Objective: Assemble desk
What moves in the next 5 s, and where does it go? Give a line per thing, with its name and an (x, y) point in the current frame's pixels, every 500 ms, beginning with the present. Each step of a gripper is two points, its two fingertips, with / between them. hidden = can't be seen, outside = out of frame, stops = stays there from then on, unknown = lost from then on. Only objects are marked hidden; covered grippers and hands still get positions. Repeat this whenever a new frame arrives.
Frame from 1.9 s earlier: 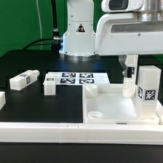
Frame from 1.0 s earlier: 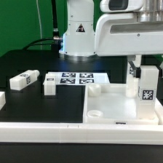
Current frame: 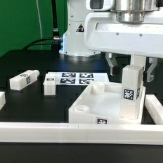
white square tabletop: (109, 105) (109, 105) (108, 104) (106, 103) (107, 103) (109, 103) stops
white table leg: (131, 93) (131, 93) (129, 92) (126, 90) (131, 89) (134, 89) stops
white table leg: (137, 73) (137, 73) (136, 72) (135, 71) (130, 70) (127, 70) stops
gripper: (118, 75)/(145, 79) (110, 63)/(141, 65) (107, 63)/(139, 65) (100, 63)/(130, 63) (107, 60)/(137, 60) (101, 50)/(131, 49) (79, 58)/(108, 57) (72, 62)/(101, 62) (68, 70)/(96, 69) (72, 76)/(100, 74) (66, 83)/(94, 82)

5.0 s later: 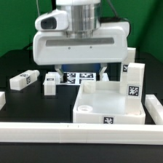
white square tabletop: (109, 103) (109, 103) (109, 103) (107, 103) (106, 102) (105, 101) (103, 100) (96, 98) (87, 97) (86, 98) (92, 101)
white table leg: (134, 89) (134, 89) (134, 89) (134, 88) (134, 85) (136, 83) (138, 81) (132, 77) (124, 73) (123, 72) (129, 73)
white table leg: (127, 70) (127, 70) (127, 70) (123, 69) (116, 68) (109, 67) (103, 66) (88, 66) (72, 66) (65, 67) (69, 69)
white table leg: (50, 84) (50, 84) (50, 84) (50, 84) (50, 84) (50, 84) (50, 84) (49, 84) (47, 84) stops
gripper: (66, 83)/(94, 82) (62, 96)/(89, 97) (63, 101)/(87, 102) (73, 101)/(76, 101) (73, 101)/(76, 101) (73, 101)/(76, 101) (75, 103)/(77, 103) (73, 104)/(75, 103) (80, 106)/(81, 105) (83, 108)/(84, 106) (91, 112)/(92, 111)

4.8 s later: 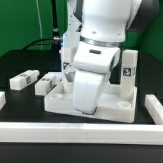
white square tabletop: (92, 101) (92, 101) (103, 105) (105, 106) stops
white table leg: (129, 73) (128, 73) (135, 75) (137, 76) stops
white table leg: (69, 69) (68, 69) (71, 72) (72, 73) stops
gripper: (92, 112)/(93, 111) (95, 113)/(96, 111) (110, 118)/(110, 117) (110, 119)/(110, 117) (111, 112)/(110, 102) (94, 91)/(98, 84) (89, 90)/(98, 84) (74, 88)/(97, 84) (43, 84)/(72, 81) (24, 84)/(55, 81) (4, 80)/(34, 80)

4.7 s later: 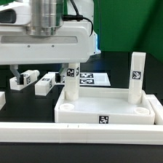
white table leg: (46, 84) (46, 84) (46, 84) (46, 84) (46, 84) (46, 84) (46, 84) (46, 84) (46, 84) (44, 81) (42, 76)
gripper: (23, 83)/(54, 82) outside/(26, 80) outside/(27, 80) (1, 77)/(26, 76) (16, 78)/(39, 77) (22, 79)/(45, 78) (25, 84)/(47, 84) (26, 85)/(48, 85) (28, 87)/(49, 86) (31, 87)/(47, 87) (34, 87)/(44, 87)

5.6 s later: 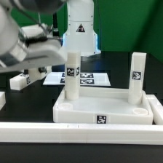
white table leg: (40, 71) (39, 70) (33, 68) (32, 68) (41, 62) (53, 62) (75, 61) (104, 61) (118, 64) (132, 71) (137, 75)
gripper: (29, 74)/(40, 72) (29, 70)/(40, 69) (21, 61)/(34, 60) (18, 59)/(32, 58) (30, 43)/(44, 43) (47, 38)/(62, 39) (67, 37)/(82, 37) (104, 39)/(119, 38) (110, 40)/(126, 38) (125, 48)/(141, 47) (129, 51)/(145, 50)

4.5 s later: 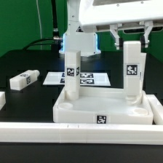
white table leg: (132, 71) (137, 75) (146, 78) (152, 79) (147, 79) (143, 80) (142, 80) (144, 81) (144, 82) (143, 84) (141, 88)
gripper: (125, 48)/(141, 47) (129, 51)/(145, 50) (135, 54)/(150, 53) (147, 56)/(162, 56) (141, 55)/(156, 55) (135, 56)/(150, 56) (137, 57)/(152, 57) (138, 57)/(153, 57) (139, 58)/(154, 58) (137, 61)/(152, 61) (136, 65)/(150, 65)

